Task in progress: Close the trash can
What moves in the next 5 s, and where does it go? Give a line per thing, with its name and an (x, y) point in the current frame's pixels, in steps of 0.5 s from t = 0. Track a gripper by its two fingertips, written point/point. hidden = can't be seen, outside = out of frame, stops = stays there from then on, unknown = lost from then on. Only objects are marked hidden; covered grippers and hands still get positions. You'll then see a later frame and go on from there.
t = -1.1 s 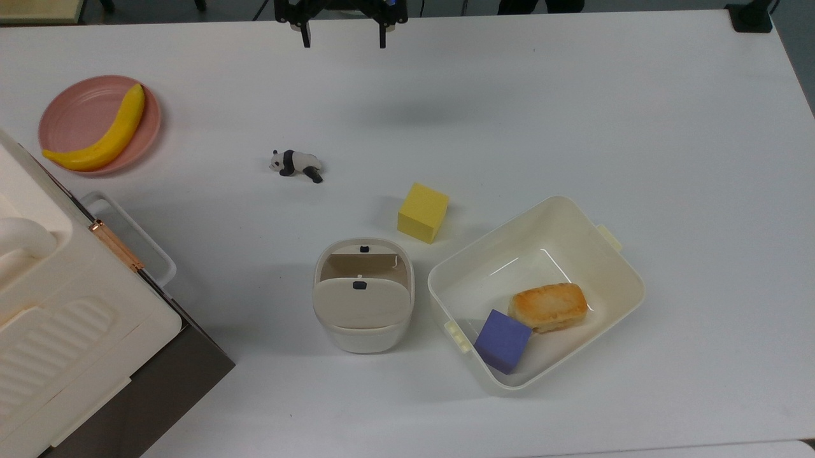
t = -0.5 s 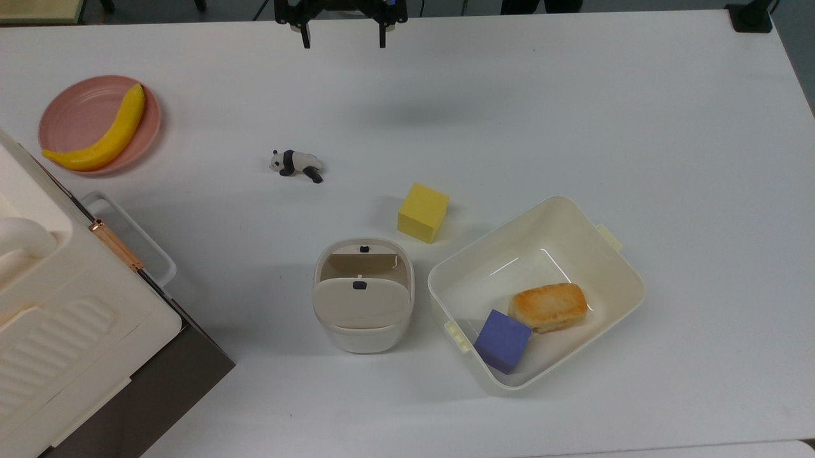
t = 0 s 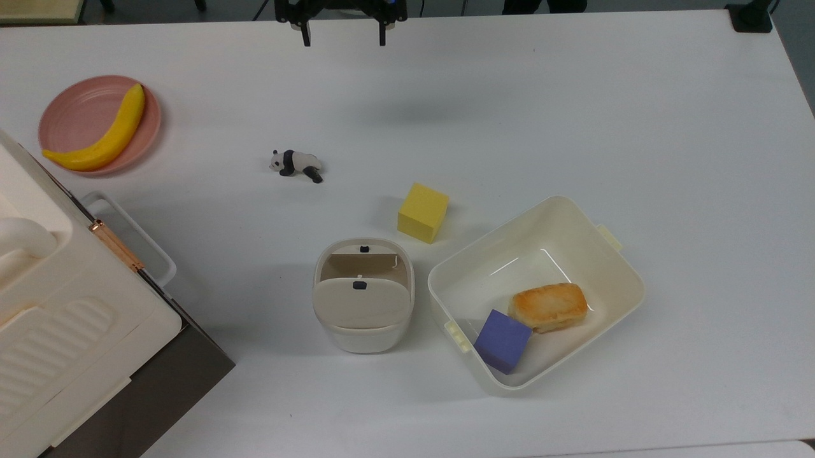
white trash can lid: (363, 303) (363, 303) (363, 303) (363, 303) (363, 303) (363, 303) (363, 303) (363, 303) (363, 301) (362, 295) (363, 285)
gripper: (313, 44)/(381, 44) (313, 45)/(381, 45) (332, 53)/(364, 52) (349, 55)/(350, 55) (349, 77)/(349, 77) (347, 151)/(348, 151) (347, 237)/(348, 237) (348, 285)/(349, 285) (349, 303)/(350, 303) (350, 286)/(351, 286) (355, 262)/(356, 262)

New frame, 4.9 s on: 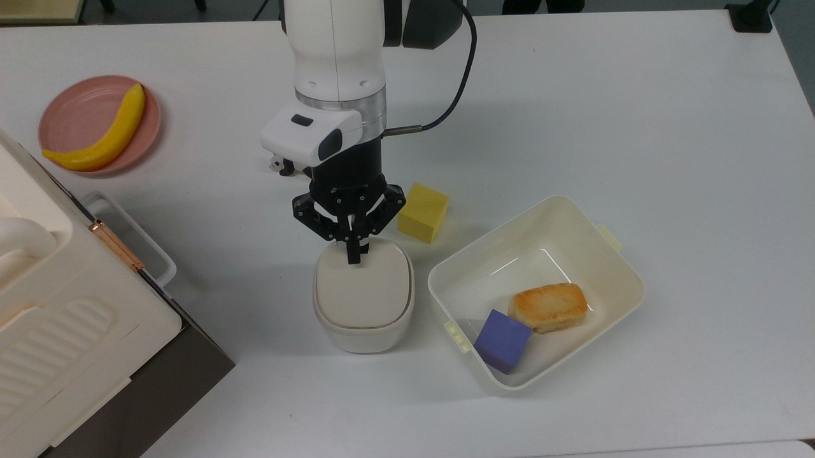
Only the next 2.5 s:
gripper: (354, 262)/(355, 262) (364, 269)/(365, 268) (363, 255)/(364, 255) (358, 160)/(359, 160) (352, 90)/(356, 90) (323, 62)/(367, 59)

